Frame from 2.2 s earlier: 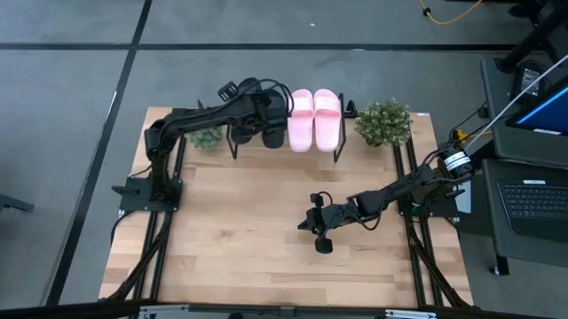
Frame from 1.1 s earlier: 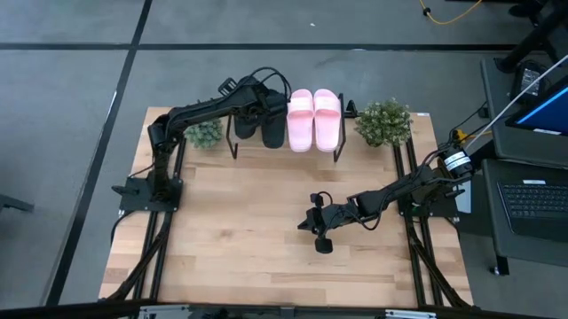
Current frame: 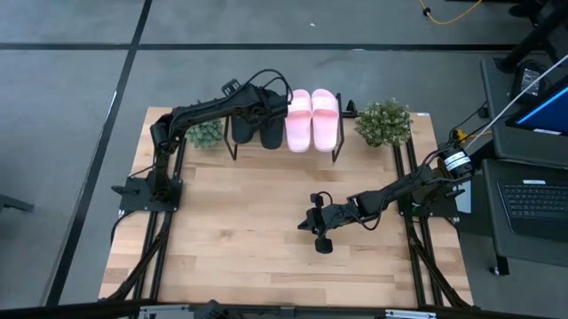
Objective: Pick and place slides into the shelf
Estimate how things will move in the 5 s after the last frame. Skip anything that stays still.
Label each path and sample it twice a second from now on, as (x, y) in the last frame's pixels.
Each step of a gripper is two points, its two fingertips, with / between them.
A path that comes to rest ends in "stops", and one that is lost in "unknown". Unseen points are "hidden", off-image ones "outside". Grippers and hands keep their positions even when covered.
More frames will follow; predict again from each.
robot's left gripper: (238, 102)/(238, 102) (239, 101)/(239, 102) (239, 101)/(240, 103) (234, 100)/(238, 106) (236, 98)/(239, 106) (241, 102)/(242, 110) (244, 106)/(244, 114) (244, 124)/(244, 125) (256, 132)/(256, 132) (263, 135)/(263, 135) (261, 138)/(261, 138)

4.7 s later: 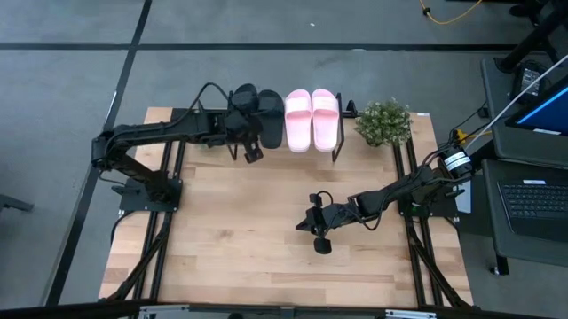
robot's left gripper: (260, 133)/(260, 133) (257, 137)/(257, 137) (258, 136)/(258, 136) (254, 131)/(254, 131) (236, 150)/(236, 150) (211, 159)/(211, 159) (219, 170)/(219, 170) (225, 176)/(225, 176) (225, 182)/(225, 182) stops
robot's right gripper: (296, 229)/(296, 228) (297, 229)/(297, 228) (297, 229)/(297, 228) (296, 229)/(296, 228) (292, 227)/(291, 226) (287, 226)/(287, 224) (302, 209)/(301, 207) (324, 196)/(324, 194) (348, 192)/(348, 190) (360, 191)/(360, 190) (357, 195)/(357, 193)

